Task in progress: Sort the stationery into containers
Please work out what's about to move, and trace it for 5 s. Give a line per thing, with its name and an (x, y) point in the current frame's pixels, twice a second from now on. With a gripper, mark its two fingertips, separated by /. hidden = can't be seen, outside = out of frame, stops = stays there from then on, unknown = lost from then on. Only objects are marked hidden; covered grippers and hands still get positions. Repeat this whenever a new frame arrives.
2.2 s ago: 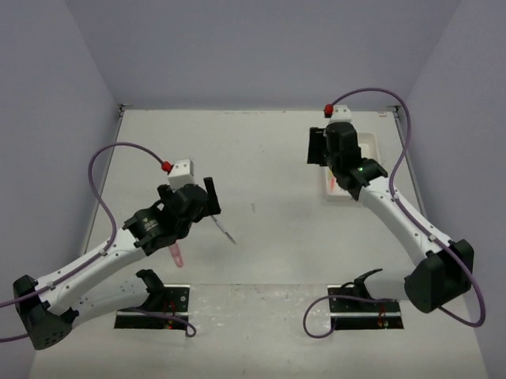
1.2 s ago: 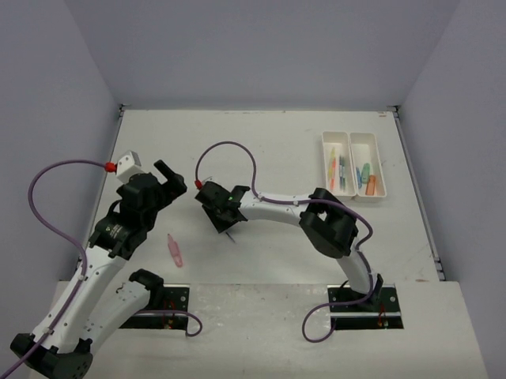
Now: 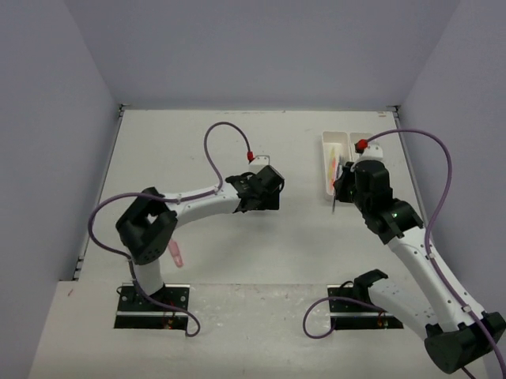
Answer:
blue pen: (337, 185) (333, 187) (330, 189) (327, 191) (327, 189) (327, 189) (330, 188) (330, 188) (328, 189) stops
robot's left gripper: (247, 202)/(271, 202) (246, 205)/(258, 205) (250, 204)/(255, 204) (255, 203)/(255, 203) (268, 210)/(270, 213) (267, 202)/(277, 218) (240, 185)/(269, 181) (245, 219)/(266, 205) (252, 220)/(267, 206) (260, 219)/(271, 207) (262, 216)/(268, 208)
robot's right gripper: (337, 182)/(338, 183) (329, 186)/(330, 186) (326, 187)/(327, 187) (327, 186)/(328, 186) (328, 184)/(329, 184) (328, 184)/(328, 184) (332, 182)/(333, 182) (331, 183)/(332, 183) (328, 184)/(328, 184) stops

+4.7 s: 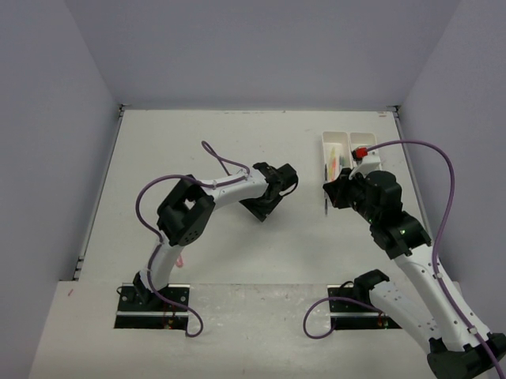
blue pen: (326, 189) (327, 189) (327, 189) (326, 189) (326, 189) (325, 190) (325, 190) (322, 194) (270, 235) (271, 219) (272, 217)
robot's left gripper: (261, 218)/(270, 207) (263, 215)/(268, 209) (263, 213)/(270, 210) (262, 209)/(276, 212) (252, 207)/(274, 208) (254, 212)/(269, 205) (265, 213)/(271, 210) (266, 213)/(266, 213) (268, 177)/(268, 177) (268, 181)/(268, 181) (271, 182)/(271, 182)
robot's right gripper: (326, 185)/(327, 184) (327, 184)/(327, 184) (327, 184)/(328, 184) (327, 184)/(328, 184) (326, 184)/(327, 184) (325, 185)/(326, 185) (325, 185)/(325, 185) (321, 189)/(322, 189) (268, 228)/(268, 228) (270, 214)/(271, 213) (271, 215)/(272, 214)

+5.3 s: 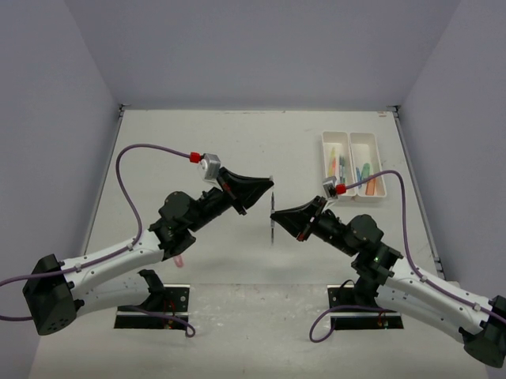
blue pen: (273, 218) (272, 215) (273, 213) (274, 212) (274, 212) (276, 208) (277, 203) (272, 199) (269, 202) stops
robot's left gripper: (271, 180)/(271, 180) (272, 181)/(272, 181) (273, 181)/(273, 181) (271, 178)/(271, 178) (273, 179)/(273, 179) (277, 183)/(277, 183) (279, 183)/(279, 183) (276, 189)/(276, 189) (274, 190)/(274, 192) (269, 177)/(278, 190) (271, 180)/(274, 185)
robot's right gripper: (272, 214)/(272, 213) (271, 211)/(272, 211) (273, 209)/(273, 208) (272, 210)/(273, 210) (273, 208)/(274, 208) (276, 205)/(276, 204) (278, 201)/(278, 201) (272, 198)/(272, 197) (260, 207)/(261, 206) (261, 211)/(262, 209) (262, 212)/(263, 211)

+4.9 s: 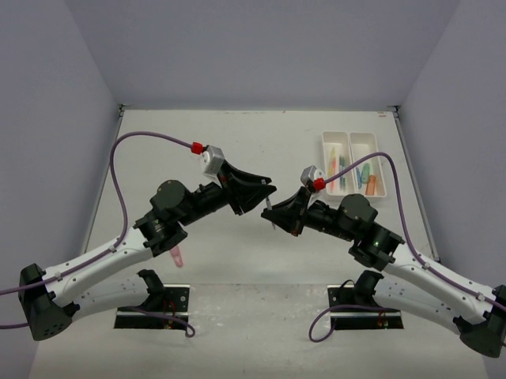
blue pen: (269, 205) (267, 198) (265, 191) (291, 175) (336, 160) (337, 166) stops
clear pen cap: (264, 186) (262, 178) (261, 171) (266, 163) hidden hidden hidden hidden hidden (334, 152) (334, 152)
pink correction tape: (175, 250) (175, 250) (175, 250) (175, 250) (175, 250) (175, 250) (176, 250) (184, 244) (195, 239) (212, 221) (228, 203)
robot's left gripper: (271, 179)/(275, 186) (273, 181)/(273, 182) (272, 172)/(272, 173) (239, 150)/(268, 148) (195, 186)/(225, 179) (170, 215)/(195, 200) (166, 250)/(189, 234) (175, 239)/(180, 235) (190, 226)/(190, 226) (208, 207)/(208, 207) (228, 191)/(228, 191)
robot's right gripper: (262, 212)/(263, 211) (262, 206)/(263, 205) (258, 195)/(259, 193) (288, 170)/(289, 169) (345, 145)/(346, 145) (330, 153)/(343, 154) (312, 160)/(333, 160) (315, 154)/(337, 153) (298, 170)/(316, 167) (252, 210)/(262, 205) (242, 215)/(250, 207)

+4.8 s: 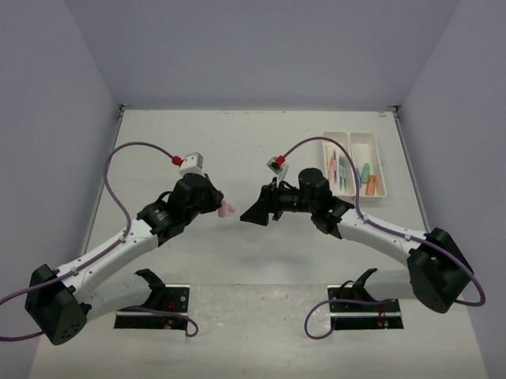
pink correction tape: (223, 205) (234, 202) (236, 200) (237, 197) (240, 191) (246, 197) (252, 212) (259, 216) (261, 219) (263, 214) (260, 203)
robot's left gripper: (221, 195)/(221, 195) (235, 192)/(235, 192) (234, 188)/(234, 188) (234, 187)/(234, 187) (236, 186)/(236, 186) (223, 186)/(248, 181) (230, 173)/(246, 185) (251, 195)/(252, 207) (254, 199)/(255, 203) (257, 197)/(257, 197) (255, 185)/(255, 185)
robot's right gripper: (241, 217)/(250, 209) (242, 212)/(251, 202) (242, 215)/(249, 207) (233, 207)/(242, 202) (233, 198)/(235, 197) (236, 201)/(238, 200) (248, 218)/(248, 216) (260, 226)/(260, 224) (260, 227)/(260, 225) (260, 218)/(260, 216) (255, 205)/(256, 203)

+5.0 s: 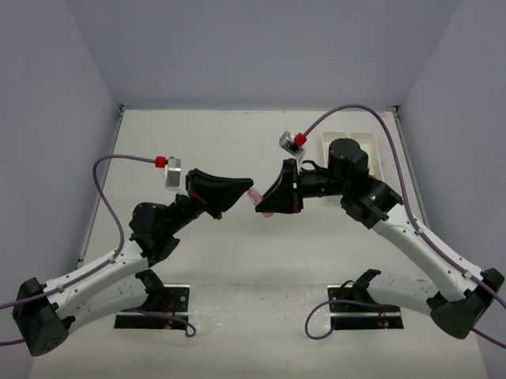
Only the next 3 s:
pink correction tape: (260, 202) (290, 177) (358, 159) (362, 166) stops
robot's left gripper: (255, 185)/(255, 185) (214, 172)/(240, 172) (194, 187)/(221, 190) (184, 200)/(212, 204) (189, 192)/(220, 192) (152, 183)/(187, 180) (118, 191)/(151, 179)
robot's right gripper: (256, 204)/(256, 202) (292, 177)/(293, 177) (357, 156)/(359, 156) (363, 158)/(374, 161) (344, 142)/(374, 147) (367, 172)/(400, 179) (366, 185)/(398, 192)

